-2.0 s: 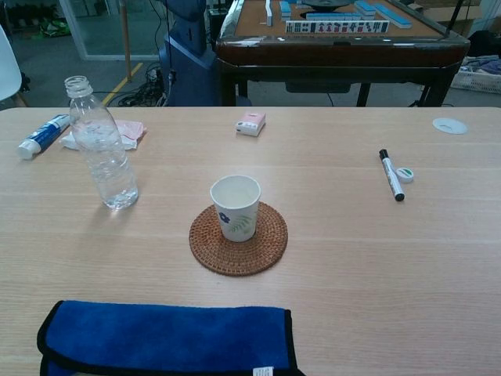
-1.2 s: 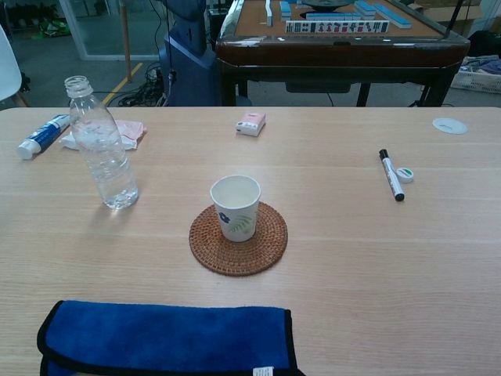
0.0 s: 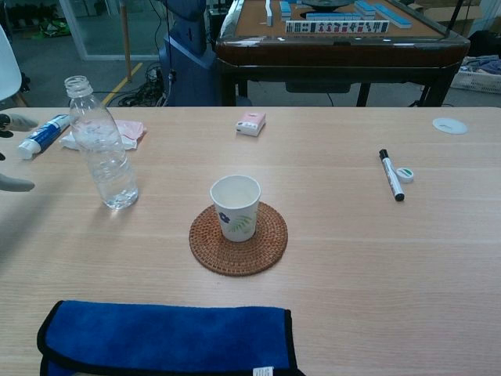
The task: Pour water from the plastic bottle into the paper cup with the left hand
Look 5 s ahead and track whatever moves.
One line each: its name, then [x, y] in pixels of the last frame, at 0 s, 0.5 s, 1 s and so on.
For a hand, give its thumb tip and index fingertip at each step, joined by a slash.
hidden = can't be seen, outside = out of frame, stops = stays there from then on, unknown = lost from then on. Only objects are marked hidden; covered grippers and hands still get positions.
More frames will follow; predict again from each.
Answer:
clear plastic bottle: [101, 146] [101, 146] [101, 146] [101, 146] [101, 146] [104, 147] [107, 140] [106, 130] [111, 134] [124, 150] [136, 157]
left robot hand: [34, 186]/[38, 124] [64, 179]/[67, 124] [95, 177]/[91, 127] [116, 175]/[109, 130] [125, 172]/[114, 133] [132, 169]/[113, 135] [138, 164]/[113, 127] [135, 164]/[113, 114] [128, 172]/[121, 116] [129, 183]/[139, 128] [136, 189]/[151, 136]

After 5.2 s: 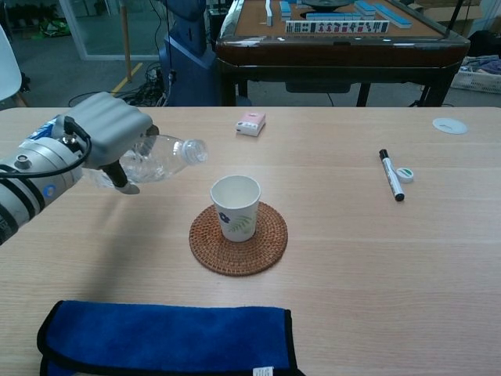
clear plastic bottle: [140, 160] [142, 158] [150, 161] [157, 164] [159, 164] [153, 163] [149, 161] [146, 162] [143, 161] [143, 159] [146, 163]
left robot hand: [139, 191]/[155, 139] [138, 186]/[157, 136] [143, 189]/[163, 139] [148, 190]/[169, 142] [148, 190]/[171, 143] [141, 187]/[167, 141] [135, 184]/[164, 139] [131, 184]/[161, 141] [128, 182]/[159, 139] [129, 183]/[159, 138] [134, 190]/[158, 142]

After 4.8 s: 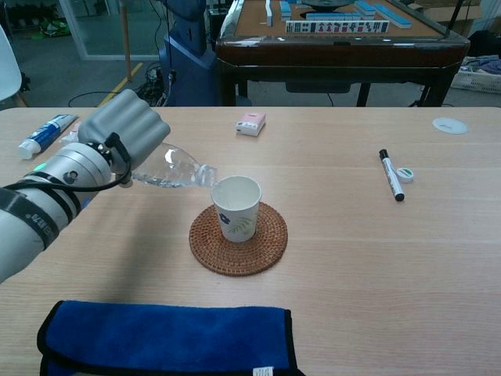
clear plastic bottle: [143, 160] [149, 168] [114, 137] [63, 118] [40, 126] [34, 141] [37, 154] [38, 160] stops
left robot hand: [130, 185]/[158, 139] [139, 197]/[158, 146] [126, 171]/[122, 125] [94, 153]/[65, 109] [77, 158]/[41, 115] [73, 167]/[36, 126] [75, 179]/[37, 136] [75, 185]/[37, 141] [74, 184]/[36, 137] [72, 185]/[33, 138] [66, 190]/[40, 139]

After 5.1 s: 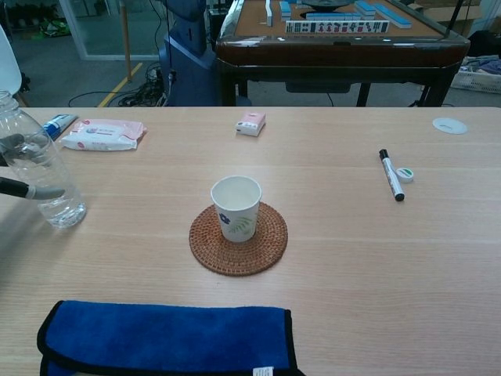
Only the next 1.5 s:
left robot hand: [64, 191]/[41, 139] [39, 207]/[39, 143] outside outside

